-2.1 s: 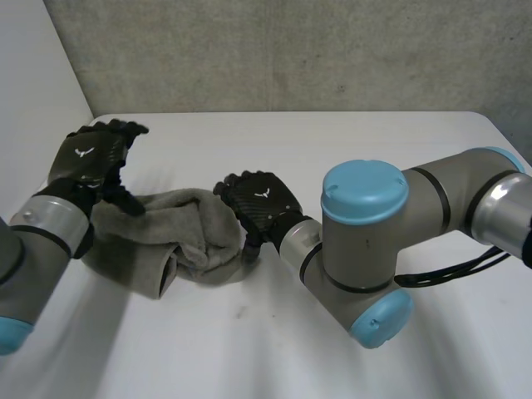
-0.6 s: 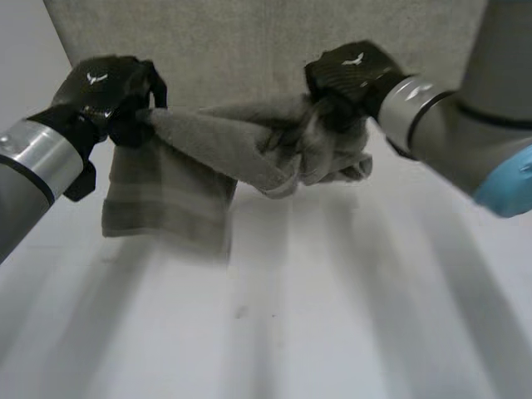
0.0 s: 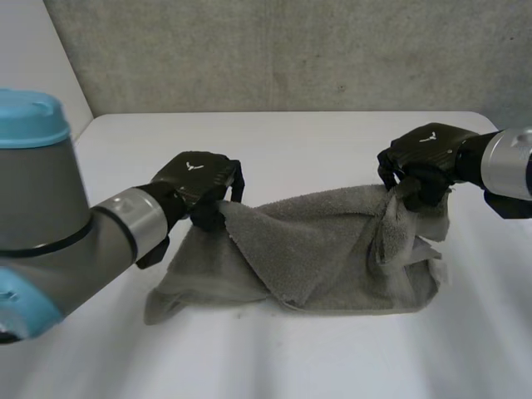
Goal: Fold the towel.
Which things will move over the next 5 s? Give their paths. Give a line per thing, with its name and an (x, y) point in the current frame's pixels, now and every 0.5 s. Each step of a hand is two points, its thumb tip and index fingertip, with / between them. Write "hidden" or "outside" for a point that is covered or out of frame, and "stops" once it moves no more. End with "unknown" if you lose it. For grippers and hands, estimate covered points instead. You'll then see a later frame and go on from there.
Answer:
grey towel: (309, 254) (312, 219) (312, 204) (312, 204) (312, 204) (312, 203) (302, 198) (276, 185) (266, 179) (309, 208) (333, 225)
left robot hand: (218, 223)/(235, 203) (223, 192)/(239, 166) (231, 199)/(258, 140) (261, 248)/(280, 197) (263, 244)/(273, 224) (255, 239)/(264, 218) (231, 187)/(240, 170) (187, 110)/(199, 94) (158, 98)/(170, 83) (171, 160)/(187, 124) (199, 188)/(216, 144)
right robot hand: (414, 202)/(391, 187) (402, 180)/(388, 155) (400, 187)/(381, 129) (419, 208)/(393, 147) (420, 236)/(390, 175) (418, 242)/(388, 180) (402, 245)/(373, 182) (352, 251)/(329, 183) (366, 212)/(351, 174) (408, 179)/(389, 162) (416, 183)/(388, 163)

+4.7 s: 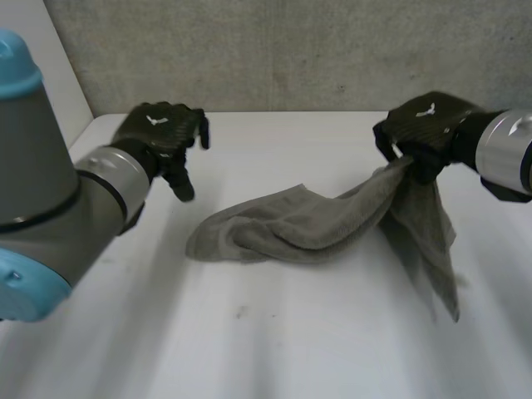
grey towel: (337, 226) (331, 224) (325, 221) (317, 204) (302, 129) (287, 54) (266, 184) (263, 217) (264, 226) (261, 223) (258, 219)
left robot hand: (187, 197)/(205, 146) (207, 182)/(223, 142) (227, 167)/(240, 139) (244, 155)/(254, 136) outside outside (188, 268)/(199, 247) (176, 254)/(194, 221) (162, 237)/(188, 190) (145, 226)/(166, 190) (127, 214)/(144, 190)
right robot hand: (418, 175)/(393, 159) (414, 188)/(385, 166) (410, 201)/(377, 174) (407, 211)/(371, 180) outside outside (354, 268)/(322, 242) (356, 274)/(322, 246) (357, 281)/(323, 252) (379, 273)/(346, 239) (401, 265)/(368, 226)

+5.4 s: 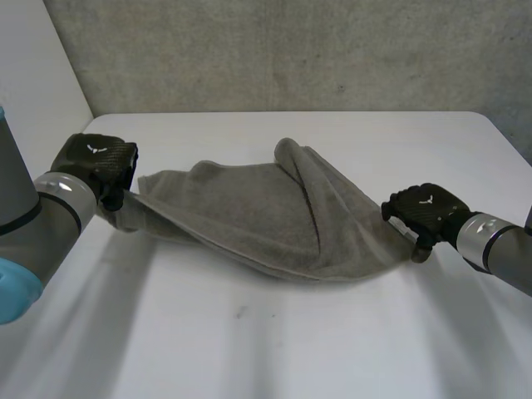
grey towel: (256, 216) (256, 217) (256, 218) (256, 219) (257, 221) (259, 223) (259, 223) (259, 223) (267, 220) (300, 217) (319, 239)
left robot hand: (113, 205)/(126, 190) (116, 211)/(129, 195) (119, 214)/(131, 198) (121, 216)/(133, 201) (123, 223)/(136, 208) (126, 230)/(138, 215) (126, 231)/(139, 215) (126, 231)/(139, 216) (124, 234)/(136, 217) (112, 243)/(127, 224) (117, 250)/(136, 228)
right robot hand: (418, 259)/(386, 215) (415, 261)/(386, 224) (405, 250)/(383, 223) (397, 237)/(379, 216) (405, 239)/(381, 212) (416, 247)/(385, 214) (413, 251)/(385, 223) (410, 241)/(388, 219) (422, 223)/(405, 207) (495, 221)/(476, 205) (522, 260)/(508, 244)

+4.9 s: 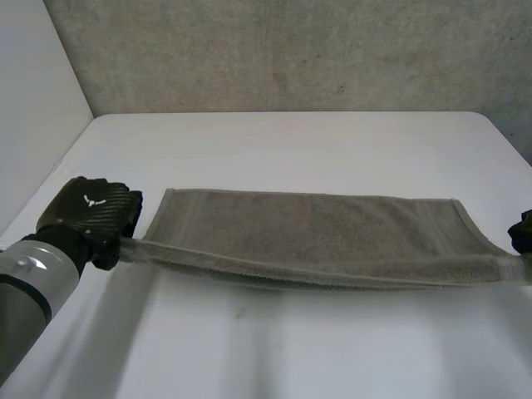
grey towel: (320, 239) (314, 235) (316, 231) (316, 231) (333, 232) (363, 236) (359, 239) (326, 243) (326, 243) (287, 247) (289, 248)
left robot hand: (106, 263)/(126, 240) (161, 197)/(174, 179) (172, 197)/(189, 141) (167, 212)/(187, 146) (169, 230)/(190, 160) (169, 232)/(190, 160) (167, 233)/(188, 160) (167, 236)/(188, 163) (183, 240)/(207, 166) (180, 245)/(204, 170) (232, 231)/(249, 155)
right robot hand: (530, 268)/(520, 252) (482, 230)/(460, 214) (470, 213)/(441, 164) (494, 208)/(461, 150) (507, 262)/(479, 227) (514, 218)/(497, 200) (433, 192)/(411, 169) (293, 248)/(255, 205) (418, 266)/(400, 240) (254, 280)/(224, 249) (328, 243)/(303, 174)

